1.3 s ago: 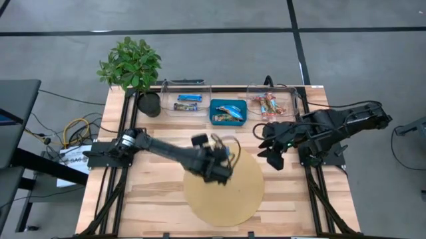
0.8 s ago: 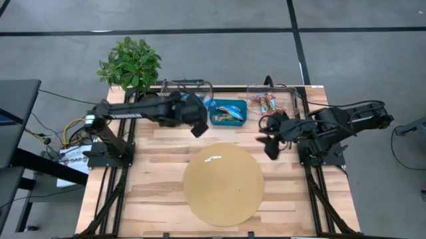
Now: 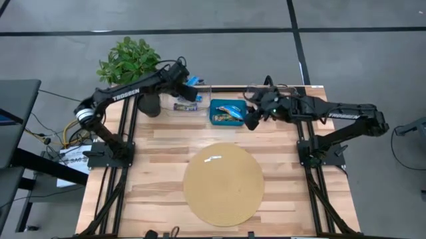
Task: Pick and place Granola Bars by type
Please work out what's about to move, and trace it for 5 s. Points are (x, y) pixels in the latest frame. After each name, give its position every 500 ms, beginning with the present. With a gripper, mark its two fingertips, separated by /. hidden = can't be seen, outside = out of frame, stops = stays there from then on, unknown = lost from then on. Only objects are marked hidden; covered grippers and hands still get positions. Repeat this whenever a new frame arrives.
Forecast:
blue wrapped granola bar: (191, 83) (197, 94) hidden hidden hidden hidden hidden hidden (196, 101) stops
robot's left gripper: (185, 92)/(187, 93) (186, 94)/(191, 96) (204, 90)/(209, 94) (226, 102)/(229, 109) (225, 105)/(229, 111) (224, 105)/(229, 111) (224, 105)/(229, 111) (224, 106)/(229, 112) (222, 110)/(226, 117) (213, 146)/(214, 153) (189, 167)/(188, 174)
robot's right gripper: (244, 107)/(249, 101) (243, 106)/(248, 100) (245, 122)/(247, 114) (263, 154)/(260, 146) (268, 157)/(264, 150) (266, 154)/(263, 146) (268, 150)/(266, 143) stops

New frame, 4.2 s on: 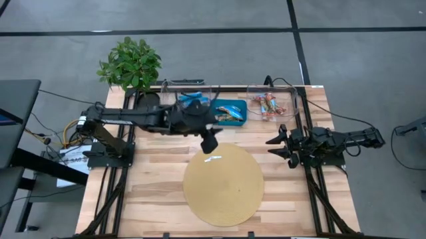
robot's left gripper: (219, 120)/(222, 127) (199, 162)/(199, 168) (181, 167)/(179, 173) (171, 163)/(169, 169) (170, 148)/(170, 154) (166, 139)/(166, 146) stops

